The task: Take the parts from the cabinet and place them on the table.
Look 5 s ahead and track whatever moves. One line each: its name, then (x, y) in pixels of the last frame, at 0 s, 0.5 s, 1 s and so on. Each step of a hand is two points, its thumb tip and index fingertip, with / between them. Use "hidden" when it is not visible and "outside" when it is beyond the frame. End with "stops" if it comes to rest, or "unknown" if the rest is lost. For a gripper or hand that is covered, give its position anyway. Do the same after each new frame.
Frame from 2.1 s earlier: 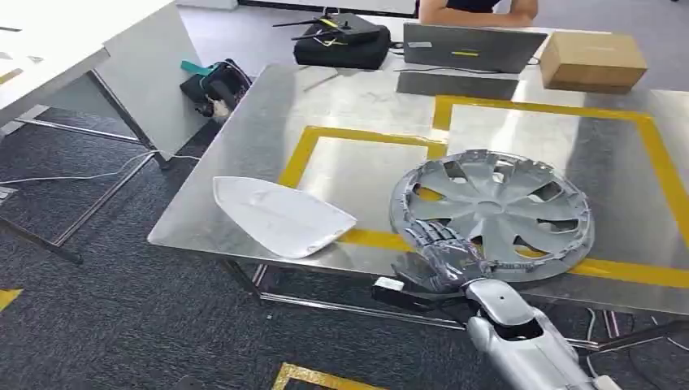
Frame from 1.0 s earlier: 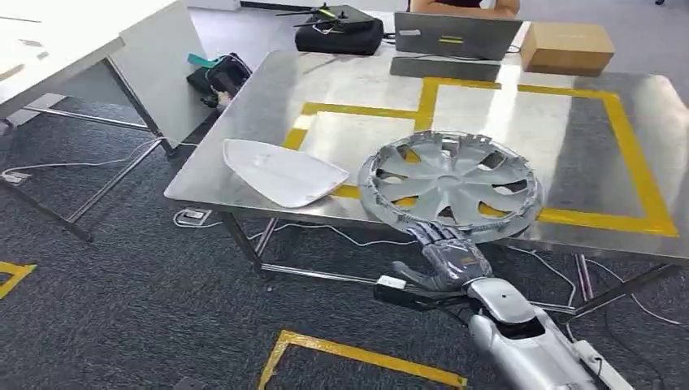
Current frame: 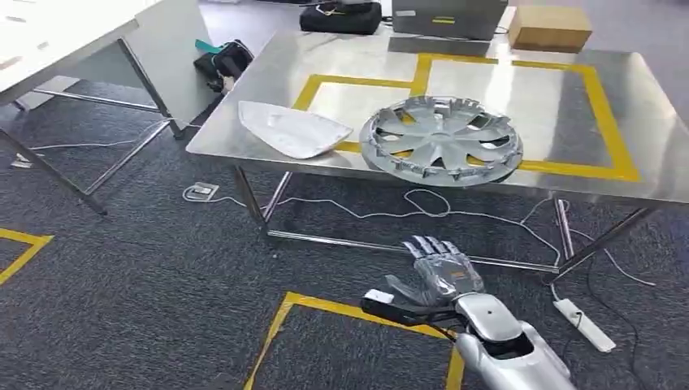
right robot hand: (386, 278)/(405, 243) (403, 306)/(416, 274) outside outside outside outside outside outside outside outside outside

